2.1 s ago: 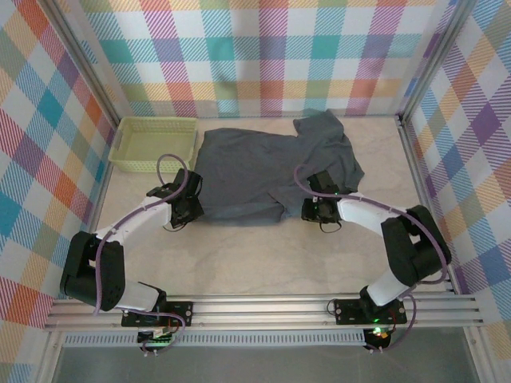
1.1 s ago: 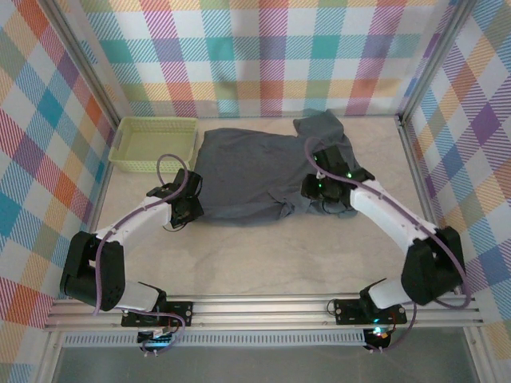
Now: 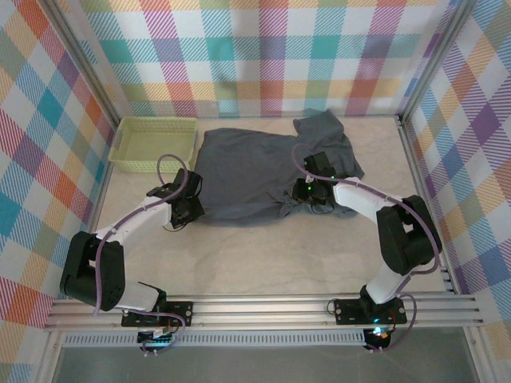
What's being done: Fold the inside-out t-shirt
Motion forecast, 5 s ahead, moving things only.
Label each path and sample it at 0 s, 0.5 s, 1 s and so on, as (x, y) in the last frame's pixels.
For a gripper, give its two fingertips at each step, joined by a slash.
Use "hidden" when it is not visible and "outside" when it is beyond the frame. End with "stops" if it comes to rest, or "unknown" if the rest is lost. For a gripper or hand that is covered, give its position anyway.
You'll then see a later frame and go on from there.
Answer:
dark grey t-shirt: (276, 172) (276, 172) (277, 173) (279, 176) (283, 189) (283, 198) (282, 191) stops
robot's left gripper: (190, 215)/(191, 215) (190, 215)/(191, 215) (190, 215)/(191, 215) (188, 216)/(188, 216) (180, 235)/(181, 235) (184, 237)/(184, 237) (190, 205)/(190, 205) (187, 203)/(188, 203) (182, 197)/(194, 192) (186, 229)/(202, 225) (184, 228)/(199, 223)
robot's right gripper: (295, 195)/(301, 196) (292, 197)/(301, 200) (302, 198)/(305, 199) (352, 221)/(352, 221) (394, 241)/(394, 242) (372, 242)/(373, 243) (363, 183)/(364, 184) (349, 162)/(350, 162) (341, 155)/(356, 161) (346, 207)/(365, 217) (355, 213)/(372, 226)

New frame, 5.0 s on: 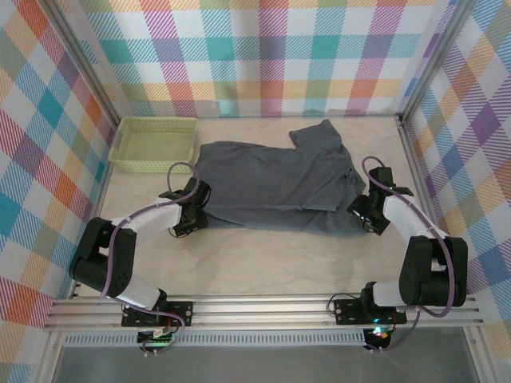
dark grey t-shirt: (282, 188) (282, 188) (282, 188) (282, 188) (283, 188) (283, 191) (283, 192) (277, 202) (276, 203) (276, 203) (287, 207)
robot's left gripper: (184, 228)/(199, 223) (189, 226)/(197, 224) (192, 225)/(193, 225) (192, 224)/(192, 224) (186, 221)/(186, 221) (183, 227)/(184, 226) (177, 227)/(177, 227) (171, 231)/(173, 230) (176, 216)/(187, 211) (195, 227)/(208, 223) (214, 244)/(230, 239)
robot's right gripper: (355, 213)/(372, 226) (355, 214)/(371, 227) (357, 219)/(371, 231) (360, 222)/(364, 226) (374, 218)/(374, 218) (375, 219)/(377, 220) (378, 221)/(381, 224) (374, 222)/(384, 230) (348, 208)/(364, 218) (335, 217)/(346, 227) (355, 206)/(367, 217)

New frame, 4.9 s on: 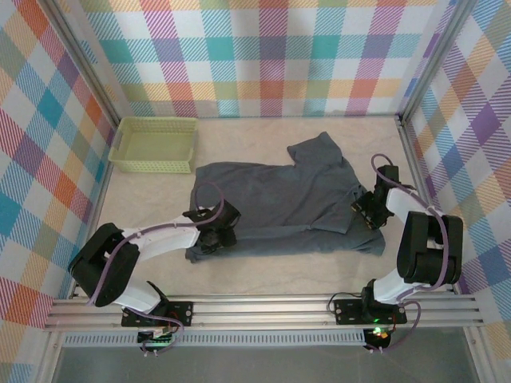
robot's left gripper: (213, 244)/(229, 239) (192, 229)/(209, 223) (183, 232)/(199, 225) (191, 232)/(197, 230) (192, 225)/(193, 225) (187, 228)/(188, 227) (185, 206)/(197, 201) (215, 210)/(228, 208) (217, 228)/(231, 225) (215, 230)/(230, 226) (202, 177)/(218, 172)
robot's right gripper: (356, 209)/(366, 221) (333, 216)/(348, 223) (338, 228)/(349, 232) (343, 214)/(343, 214) (334, 188)/(335, 188) (313, 178)/(314, 178) (313, 150)/(326, 151) (316, 135)/(328, 135) (319, 136)/(330, 136) (326, 138)/(326, 138) (355, 126)/(355, 126)

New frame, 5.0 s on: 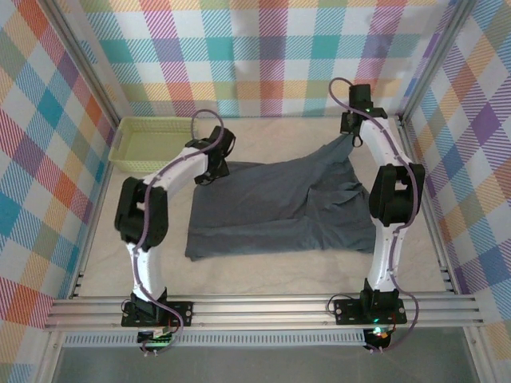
dark grey t-shirt: (288, 204) (288, 204) (288, 203) (289, 203) (289, 204) (287, 213) (288, 220) stops
robot's left gripper: (202, 176)/(218, 172) (209, 159)/(225, 156) (206, 165)/(218, 161) (214, 163)/(215, 163) (206, 165)/(206, 165) (198, 178)/(198, 178) (207, 191)/(208, 191) (201, 205)/(201, 205) (200, 220)/(208, 219) (187, 212)/(203, 208) (192, 227)/(200, 224)
robot's right gripper: (355, 126)/(356, 126) (359, 136)/(360, 136) (364, 137)/(364, 137) (365, 139)/(366, 139) (367, 141)/(368, 141) (366, 163)/(366, 163) (377, 180)/(377, 180) (378, 205)/(379, 205) (373, 224)/(380, 231) (351, 202)/(366, 213) (329, 205)/(345, 212)

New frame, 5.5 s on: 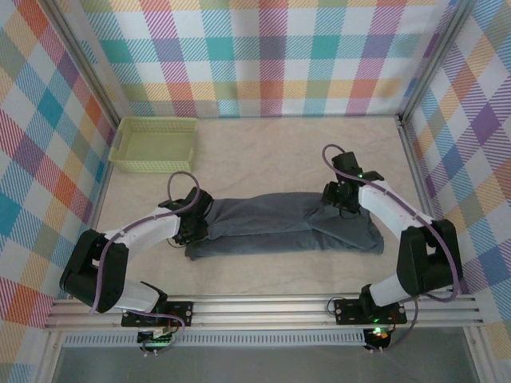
robot's left gripper: (187, 236)/(195, 234) (190, 231)/(195, 229) (183, 233)/(188, 231) (182, 230)/(192, 227) (186, 232)/(197, 228) (202, 233)/(212, 230) (206, 234)/(219, 232) (213, 223)/(216, 222) (211, 202)/(215, 203) (211, 221)/(226, 221) (203, 229)/(210, 226)
robot's right gripper: (328, 199)/(345, 204) (335, 210)/(336, 210) (335, 238)/(336, 238) (332, 223)/(346, 227) (342, 227)/(356, 233) (333, 237)/(347, 241) stops

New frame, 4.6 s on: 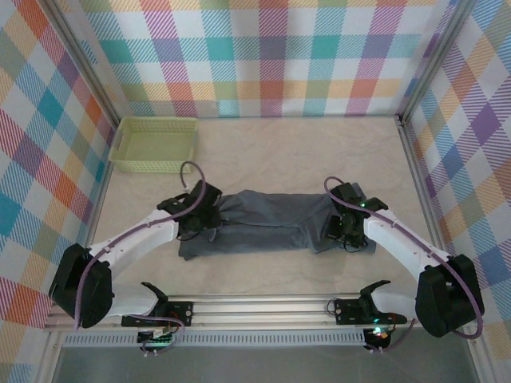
robot's left gripper: (201, 219)/(215, 217) (204, 229)/(212, 226) (207, 222)/(214, 220) (203, 219)/(204, 218) (197, 213)/(198, 213) (199, 214)/(200, 214) (199, 216)/(202, 215) (203, 223)/(209, 221) (207, 230)/(214, 227) (211, 232)/(217, 230) (215, 231)/(216, 230)
robot's right gripper: (332, 236)/(346, 240) (332, 235)/(347, 240) (332, 235)/(347, 240) (332, 235)/(347, 240) (315, 245)/(331, 248) (307, 246)/(320, 249) (315, 251)/(321, 252) (324, 243)/(324, 243) stops

